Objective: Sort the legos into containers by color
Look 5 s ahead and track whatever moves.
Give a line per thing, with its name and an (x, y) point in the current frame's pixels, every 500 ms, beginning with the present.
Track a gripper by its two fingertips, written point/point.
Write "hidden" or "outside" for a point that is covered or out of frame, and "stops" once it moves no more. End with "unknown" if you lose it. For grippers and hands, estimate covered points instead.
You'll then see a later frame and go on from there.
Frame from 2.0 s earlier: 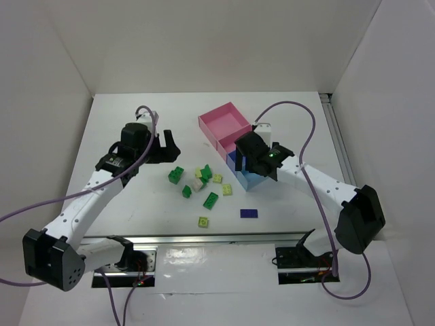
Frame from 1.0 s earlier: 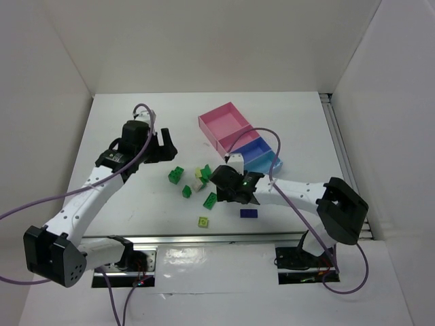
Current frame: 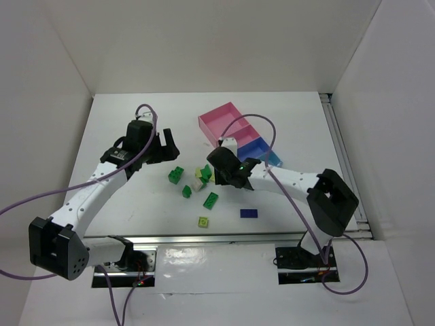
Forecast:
lime square brick: (215, 178) (215, 178) (215, 178) hidden hidden hidden hidden hidden hidden (258, 152) (258, 152)
robot's right gripper: (219, 177)/(227, 176) (238, 152)/(246, 152) (222, 157)/(234, 156) (209, 182)/(223, 179) (207, 182)/(222, 179) (212, 177)/(220, 175) (236, 147)/(244, 148) (240, 158)/(258, 159) (243, 213)/(265, 215) (240, 214)/(262, 215) (239, 216)/(259, 215)

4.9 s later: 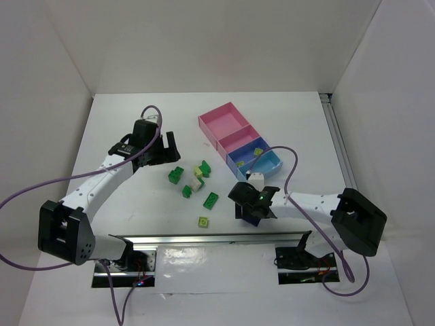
dark blue brick: (251, 219) (249, 221) hidden hidden hidden hidden hidden (266, 167) stops
robot's left gripper: (156, 160)/(177, 156) (156, 159)/(177, 156) (157, 159)/(178, 156) (157, 159)/(178, 155) (157, 159)/(178, 155) (156, 159)/(177, 155) (154, 159)/(176, 155) (154, 159)/(175, 156) (153, 159)/(175, 155) (151, 158)/(173, 155) (146, 159)/(168, 155)
robot's right gripper: (241, 213)/(259, 213) (238, 219)/(256, 217) (240, 217)/(247, 216) (249, 171)/(257, 172) (252, 155)/(267, 159) (223, 177)/(241, 174) (201, 203)/(221, 200) (205, 200)/(214, 199) (212, 183)/(220, 182) (228, 130)/(235, 131) (217, 137)/(233, 137)

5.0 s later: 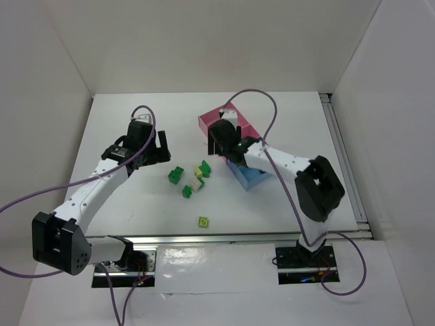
pink and blue compartment tray: (240, 145) (240, 145) (240, 145) (240, 145) (240, 145) (240, 145) (240, 145) (242, 145) (256, 145) (264, 145) (263, 146)
lime square brick: hidden (240, 164) (240, 164) (240, 164) (240, 164) (240, 164) (240, 164) (240, 164) hidden (268, 163) (268, 163)
lime square brick: (203, 222) (203, 222) hidden hidden hidden hidden (249, 155) hidden hidden hidden hidden
dark blue brick: (266, 167) (266, 167) (266, 167) (266, 167) (266, 167) (266, 167) (266, 167) (268, 167) (284, 167) (291, 168) hidden
long green brick: hidden (215, 126) (215, 126) (215, 126) (215, 126) (215, 126) (215, 126) (217, 126) (230, 126) (239, 125) hidden
robot's left gripper: (144, 159)/(166, 155) (139, 157)/(160, 151) (140, 158)/(161, 151) (145, 158)/(165, 151) (156, 164)/(175, 159) (159, 169)/(179, 166) (159, 168)/(179, 167) (161, 164)/(181, 162) (161, 161)/(181, 159) (163, 157)/(183, 155) (162, 156)/(183, 155)
robot's right gripper: (213, 147)/(230, 147) (188, 216)/(210, 209) (198, 223)/(208, 220) (199, 206)/(209, 203) (240, 156)/(250, 157) (250, 149)/(259, 150) (238, 147)/(253, 148) (223, 160)/(238, 157) (247, 166)/(252, 165) (238, 153)/(255, 151) (232, 128)/(250, 128)

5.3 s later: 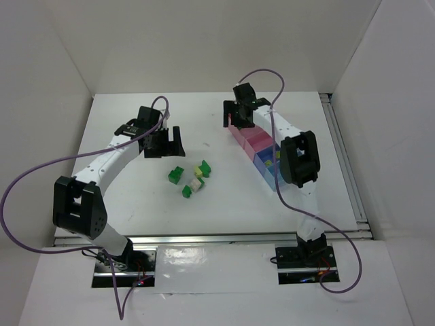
pink and blue compartment tray: (263, 146) (259, 150) stops
green square brick: (174, 177) (174, 177) (174, 177) (174, 177) (177, 176) (191, 161) (205, 148) (208, 146) (208, 145) (208, 146) (212, 146)
green rectangular brick: (177, 174) (177, 174) (177, 174) (177, 174) (178, 173) (191, 157) (202, 142) (207, 139) stops
small green brick: (175, 179) (175, 179) (175, 179) (175, 179) (176, 177) (188, 163) (199, 149) stops
robot's left gripper: (162, 156)/(182, 154) (162, 155)/(182, 153) (161, 163)/(181, 160) (162, 173)/(180, 170) (169, 178)/(182, 178) (173, 170)/(179, 170) (199, 150)/(202, 149) (204, 147)/(204, 146) stops
robot's right gripper: (225, 127)/(242, 127) (215, 153)/(228, 149) (209, 160)/(225, 153) (203, 171)/(219, 164) (213, 165)/(230, 161) (214, 165)/(231, 160) (213, 144)/(226, 142) (211, 148)/(216, 147) (209, 150)/(211, 149) stops

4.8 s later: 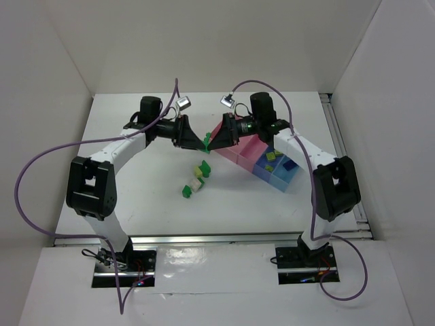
green square brick: (208, 147) (217, 145) (232, 128) (239, 131) hidden (239, 132) (239, 132) (239, 132) (239, 132) hidden hidden
green rectangular brick: (206, 141) (205, 139) (202, 141) (200, 144) (201, 142) (202, 144) (201, 146) (200, 146) (200, 147) (210, 144) (227, 136)
small green brick: (202, 148) (201, 146) (197, 148) (195, 151) (196, 150) (198, 151) (196, 152) (196, 152) (195, 151) (203, 147) (212, 133)
robot's left gripper: (205, 149)/(204, 148) (203, 147)/(203, 146) (200, 148)/(202, 146) (197, 152)/(200, 151) (199, 150)/(201, 149) (199, 152)/(202, 151) (197, 152)/(200, 151) (195, 153)/(199, 152) (194, 150)/(199, 150) (201, 146)/(204, 146) (213, 132)/(215, 131)
robot's right gripper: (207, 148)/(208, 148) (218, 144)/(221, 144) (234, 127)/(240, 128) (229, 127)/(242, 129) (209, 133)/(219, 136) (199, 134)/(207, 137) (199, 141)/(205, 144) (197, 145)/(199, 146) (197, 144)/(199, 145) (208, 140)/(210, 141) (228, 130)/(230, 131)

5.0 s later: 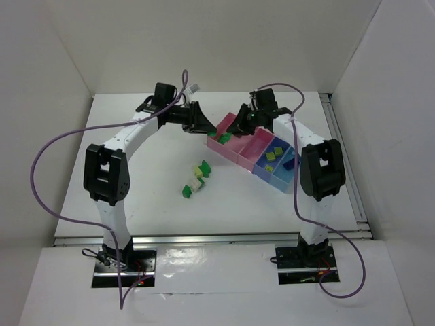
small green brick: (212, 133) hidden (239, 147) hidden hidden hidden (239, 147) (239, 147) hidden hidden hidden
green cube brick: (187, 192) (187, 192) (187, 192) (187, 192) (187, 192) (187, 193) hidden (229, 142) (229, 142) hidden hidden
robot's left gripper: (212, 133)/(214, 132) (221, 128)/(231, 125) (210, 137)/(223, 134) (171, 172)/(190, 170) (175, 188)/(188, 189) (185, 193)/(187, 193) (206, 141)/(206, 141) (223, 134)/(237, 131) (189, 143)/(202, 142) (167, 174)/(182, 169) (162, 174)/(176, 167)
robot's right gripper: (227, 131)/(230, 132) (232, 122)/(247, 128) (235, 133)/(251, 137) (203, 173)/(219, 167) (224, 164)/(241, 163) (234, 162)/(251, 162) (244, 149)/(262, 151) (253, 143)/(271, 146) (223, 163)/(240, 160) (200, 177)/(218, 171) (191, 185)/(206, 180)

